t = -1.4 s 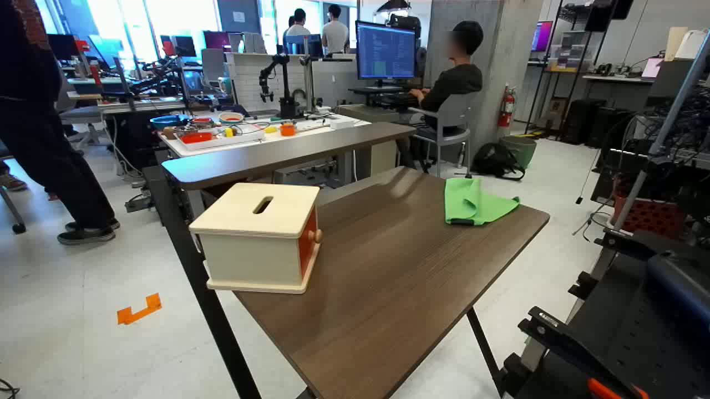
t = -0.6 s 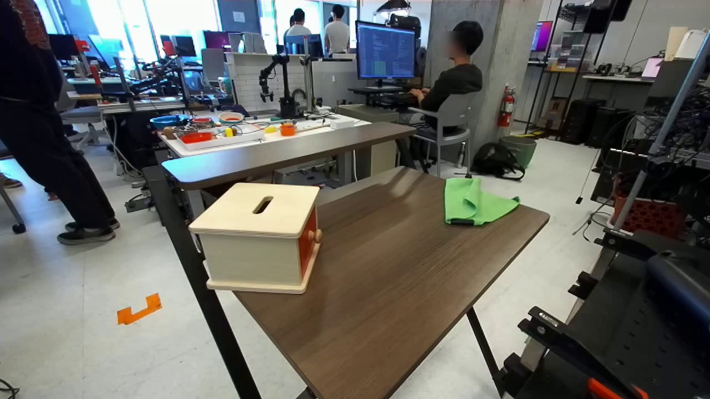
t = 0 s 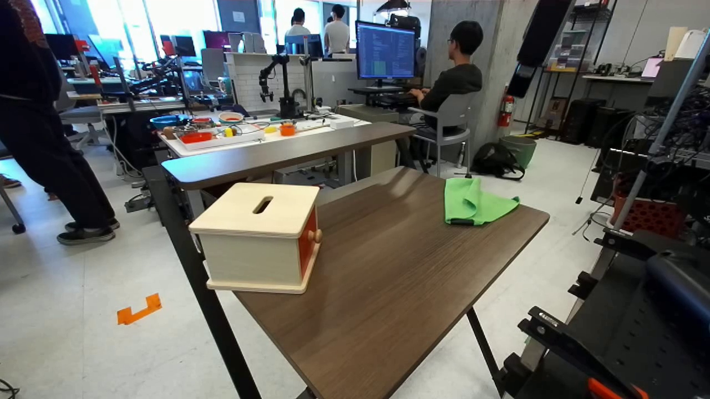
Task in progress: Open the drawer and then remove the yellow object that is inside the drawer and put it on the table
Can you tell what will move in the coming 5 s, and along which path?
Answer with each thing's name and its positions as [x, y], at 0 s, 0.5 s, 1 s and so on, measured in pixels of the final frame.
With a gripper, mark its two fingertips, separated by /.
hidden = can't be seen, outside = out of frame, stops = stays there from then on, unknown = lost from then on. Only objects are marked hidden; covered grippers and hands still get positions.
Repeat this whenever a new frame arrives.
gripper: [522, 78]/[514, 96] [446, 158]/[449, 179] [401, 190]/[406, 213] [380, 204]/[384, 230] [363, 214]/[364, 241] [346, 219]/[342, 248] [334, 227]/[327, 252] [327, 240]/[324, 248] [326, 246]/[325, 247] [329, 231]/[323, 248] [322, 222]/[311, 249]

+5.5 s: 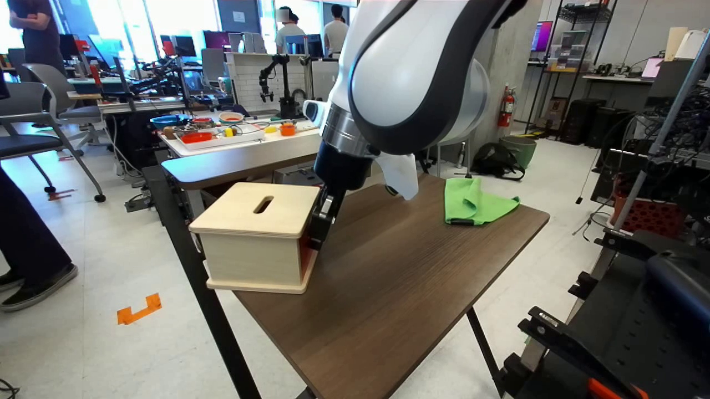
wooden drawer with red front: [266, 241] [267, 241] [273, 241] [286, 241] [299, 241] [309, 242] [317, 242] stops
yellow toy corn: hidden hidden hidden [306, 221] [309, 221] [315, 221] [326, 221] [332, 222] stops
gripper: [317, 238]/[314, 248] [318, 239]/[315, 248] [325, 239]/[322, 248] [339, 241]/[336, 250] [352, 242]/[349, 251] [361, 244]/[358, 253] [368, 245]/[366, 254] [372, 246]/[370, 255] [381, 237]/[376, 256] [402, 219]/[393, 248] [415, 185]/[386, 206]

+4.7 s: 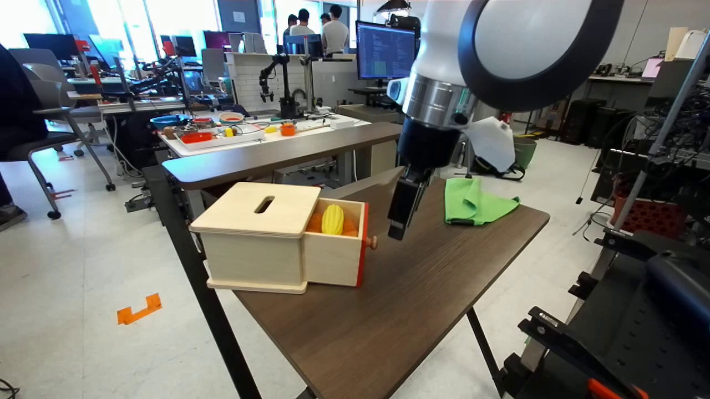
wooden drawer with red front: [321, 243] [321, 243] [321, 243] [320, 242] [318, 242] [315, 241] [306, 241] stops
gripper: [410, 209]/[395, 236] [413, 183]/[378, 200] [390, 192]/[344, 202] [379, 200]/[330, 205] [374, 208]/[327, 214] [360, 211]/[327, 215] [356, 209]/[322, 213] [360, 207]/[313, 214] [355, 200]/[309, 209] [350, 196]/[307, 210] [343, 200]/[307, 221]

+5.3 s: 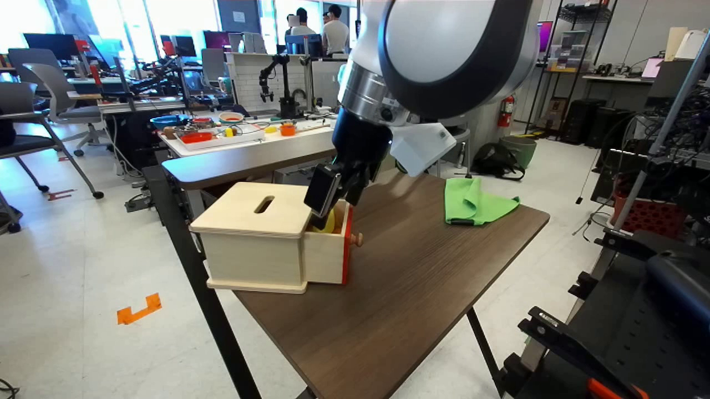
wooden drawer with red front: [306, 241] [305, 241] [304, 241] [308, 241] [313, 241] [316, 241] stops
yellow toy corn: [324, 219] [322, 219] [319, 218] [325, 218] [331, 218] [334, 219] stops
gripper: [349, 203]/[318, 225] [354, 203]/[326, 226] [351, 204]/[324, 227] [361, 207]/[336, 231] [367, 206]/[345, 232] [373, 207]/[352, 233] [376, 207]/[353, 232] [381, 193]/[354, 215] [368, 190]/[336, 209] [363, 201]/[328, 218] [366, 206]/[331, 223]

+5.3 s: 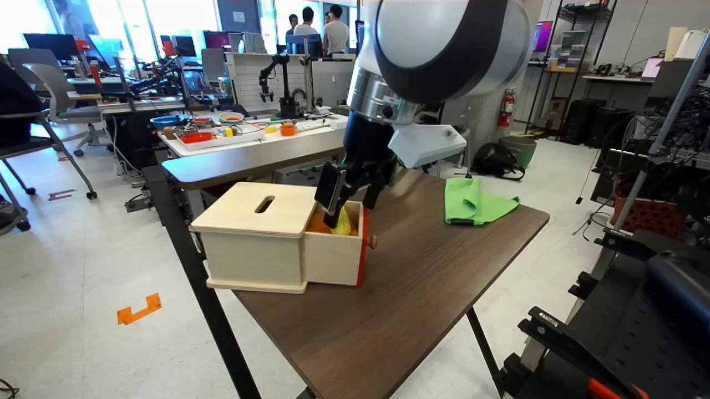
yellow toy corn: [339, 221] [341, 224] [335, 224] [330, 224] [336, 224] [344, 206] [351, 189] [365, 173] [395, 179] [406, 203] [413, 209]
gripper: [365, 208]/[331, 225] [350, 214]/[333, 222] [341, 216]/[336, 218] [350, 212]/[325, 224] [349, 219]/[319, 234] [341, 229]/[328, 235] [343, 214]/[334, 218] [366, 175]/[357, 178] [400, 182]/[391, 185] [412, 218]/[404, 221] [416, 210]/[400, 215]

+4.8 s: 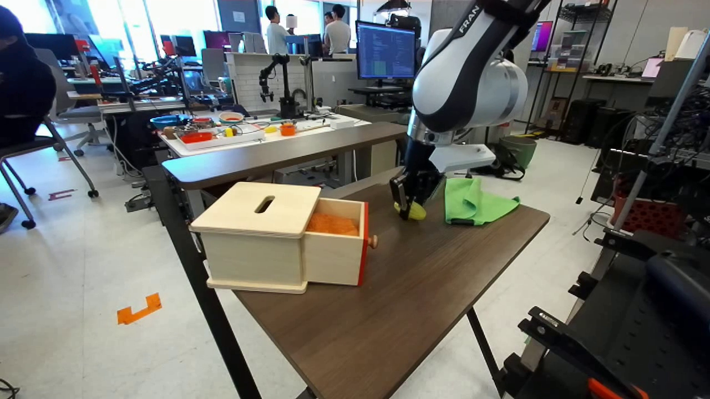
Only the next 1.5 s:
gripper: [414, 215]/[404, 218] [417, 194]/[392, 201] [418, 175]/[389, 181] [418, 175]/[389, 182]

